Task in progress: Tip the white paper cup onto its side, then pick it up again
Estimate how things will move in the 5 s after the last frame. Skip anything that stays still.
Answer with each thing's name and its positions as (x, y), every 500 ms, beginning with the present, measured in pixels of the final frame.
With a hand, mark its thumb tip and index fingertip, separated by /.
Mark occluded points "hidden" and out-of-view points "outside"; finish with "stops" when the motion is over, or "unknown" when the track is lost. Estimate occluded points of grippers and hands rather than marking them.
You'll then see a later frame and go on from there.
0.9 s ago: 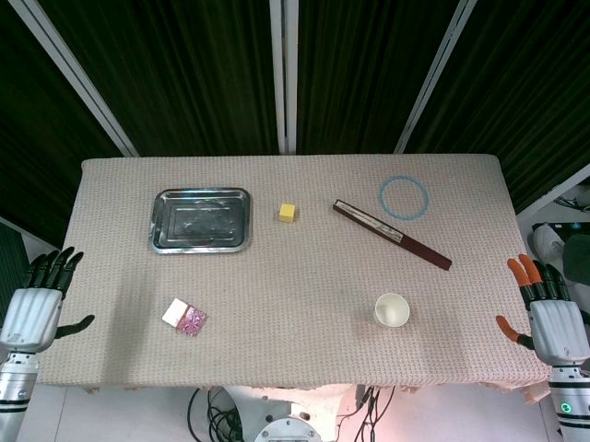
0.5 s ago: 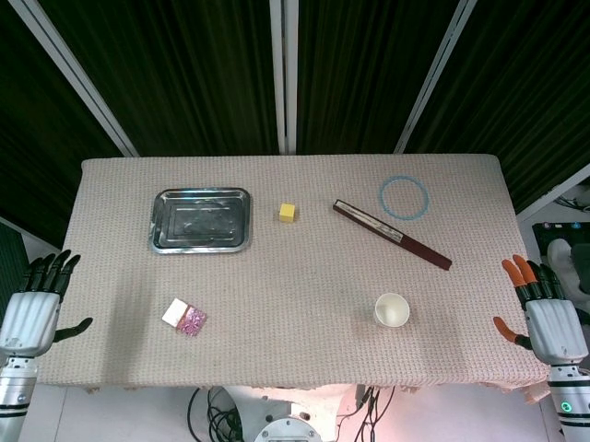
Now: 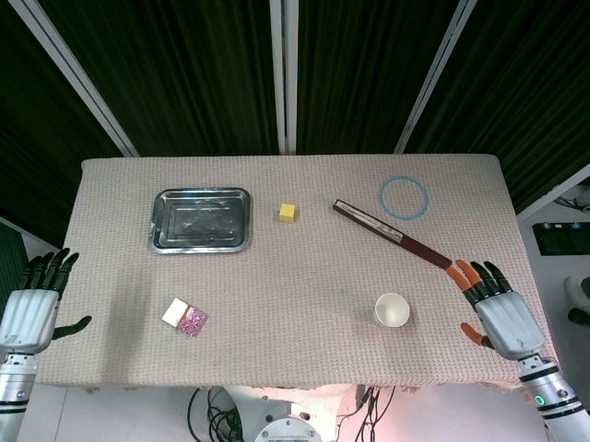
white paper cup: (392, 310) (392, 310) (392, 310) (392, 310) (391, 307) (370, 292) (366, 293) (373, 295) stops
left robot hand: (90, 317)/(77, 254) (87, 318)/(75, 255) (81, 320)/(67, 257) (81, 320)/(67, 257) (81, 322)/(67, 258) (82, 323)/(68, 259) (84, 324)/(71, 261) (83, 324)/(70, 261) (85, 326)/(72, 262) (81, 326)/(67, 262) (78, 326)/(63, 264)
right robot hand: (463, 325)/(448, 269) (407, 332)/(373, 288) (396, 331)/(361, 289) (393, 326)/(362, 288) (393, 321)/(374, 294) (375, 304)/(370, 276) (372, 303)/(369, 276) (375, 310)/(377, 254) (381, 317)/(356, 262) (375, 323)/(340, 276) (368, 312)/(339, 278)

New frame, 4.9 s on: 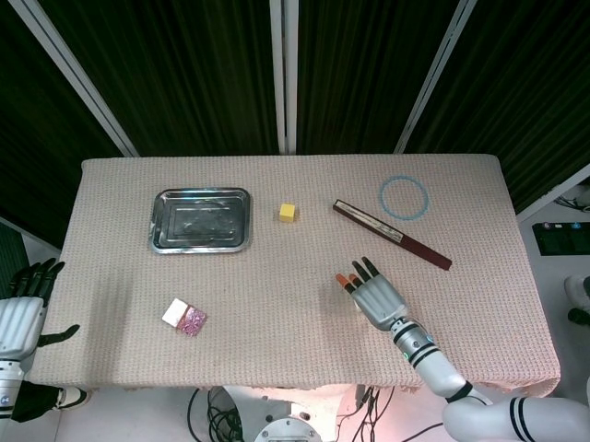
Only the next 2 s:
white paper cup: (374, 296) hidden (356, 286) (358, 289) (360, 292)
right robot hand: (369, 313)/(337, 276) (364, 308)/(347, 285) (349, 299)/(341, 269) (354, 299)/(349, 269) (358, 299)/(356, 270)

